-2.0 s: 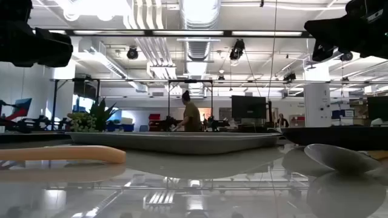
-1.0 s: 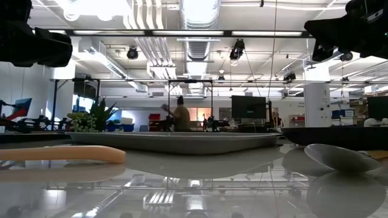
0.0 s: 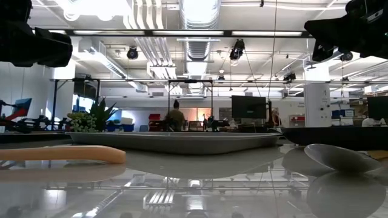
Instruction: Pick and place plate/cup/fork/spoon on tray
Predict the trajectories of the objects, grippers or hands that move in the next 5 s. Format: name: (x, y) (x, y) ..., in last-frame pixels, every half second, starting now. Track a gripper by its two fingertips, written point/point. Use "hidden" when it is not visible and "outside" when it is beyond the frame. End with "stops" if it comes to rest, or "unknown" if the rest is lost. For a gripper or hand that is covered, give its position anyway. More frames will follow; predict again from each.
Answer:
robot's left gripper: (68, 56)/(68, 56) (75, 55)/(75, 55) (77, 8)/(77, 8) outside outside outside outside outside outside outside outside
robot's right gripper: (300, 39)/(300, 39) (300, 39)/(300, 39) (300, 39)/(300, 39) (299, 30)/(299, 30) (279, 15)/(279, 15) (268, 5)/(268, 5) (267, 33)/(267, 33) (269, 42)/(269, 42) (267, 35)/(267, 35) stops

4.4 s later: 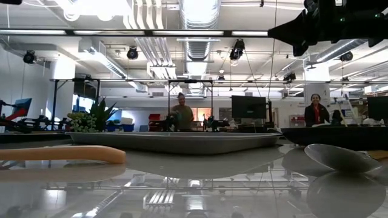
green translucent cup: hidden hidden hidden hidden hidden hidden (68, 56) (130, 62) (129, 79) (112, 96) (107, 100)
robot's left gripper: outside outside outside outside outside outside (58, 33)/(58, 33) (116, 44)/(116, 44) (115, 58)/(115, 58) (103, 74)/(103, 74) (97, 79)/(97, 79)

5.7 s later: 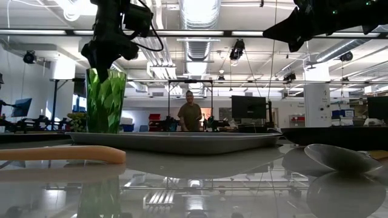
robot's left gripper: (96, 80)/(98, 79) (96, 73)/(98, 72) (96, 59)/(99, 58) (133, 15)/(134, 10) (135, 11)/(134, 6) (129, 11)/(128, 6) (129, 5)/outside outside stops
robot's right gripper: (262, 34)/(262, 34) (262, 34)/(262, 34) (262, 35)/(262, 35) (258, 51)/(258, 51) (280, 51)/(280, 51) (353, 86)/(353, 86) (353, 116)/(353, 116) (348, 115)/(346, 116) (351, 118)/(344, 120) (354, 131)/(345, 132) (356, 141)/(349, 140)

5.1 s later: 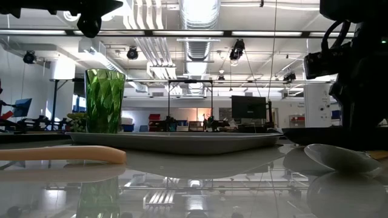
black plate: (347, 137) (347, 136) (339, 113) (316, 91) (279, 85) (233, 93) (209, 102) (206, 110) (204, 122) (205, 127) (206, 132)
robot's right gripper: (357, 144)/(350, 142) (352, 137)/(352, 137) (342, 91)/(342, 91) (313, 65)/(313, 65) (276, 61)/(276, 61) (234, 82)/(234, 82) (212, 90)/(212, 90) (208, 104)/(208, 104) (203, 119)/(203, 119) (203, 122)/(203, 121) (217, 102)/(216, 102)

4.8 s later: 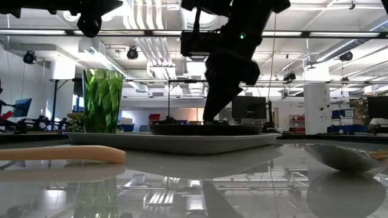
metal spoon with wooden handle: (350, 158) (350, 158) (350, 158) (350, 158) (350, 158) (350, 158) (350, 158) (329, 154) (290, 119) (247, 77) (209, 37)
robot's left gripper: (119, 2)/outside (119, 1)/outside (121, 2)/outside outside outside outside outside outside outside outside outside
robot's right gripper: (206, 119)/(206, 118) (219, 108)/(219, 108) (243, 65)/(243, 65) (296, 59)/(296, 59) (348, 75)/(344, 76) outside/(348, 128) outside/(356, 165) (375, 166)/(368, 164) (327, 102)/(322, 103) (262, 80)/(261, 80) (204, 35)/(204, 36)

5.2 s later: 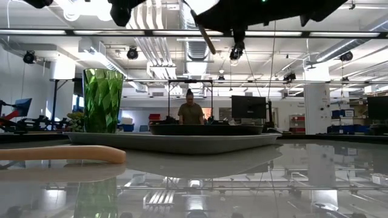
metal spoon with wooden handle: (198, 22) (199, 8) (191, 13) (187, 8) (183, 6) (179, 5) hidden (125, 2) hidden hidden hidden
robot's left gripper: outside (175, 15)/(176, 10) (181, 17)/(187, 6) (184, 20)/(189, 12) (185, 15)/(186, 13) outside outside outside outside outside outside
robot's right gripper: (194, 21)/(195, 22) outside/(194, 1) (185, 4)/(186, 6) outside outside/(182, 2) outside outside outside outside outside outside

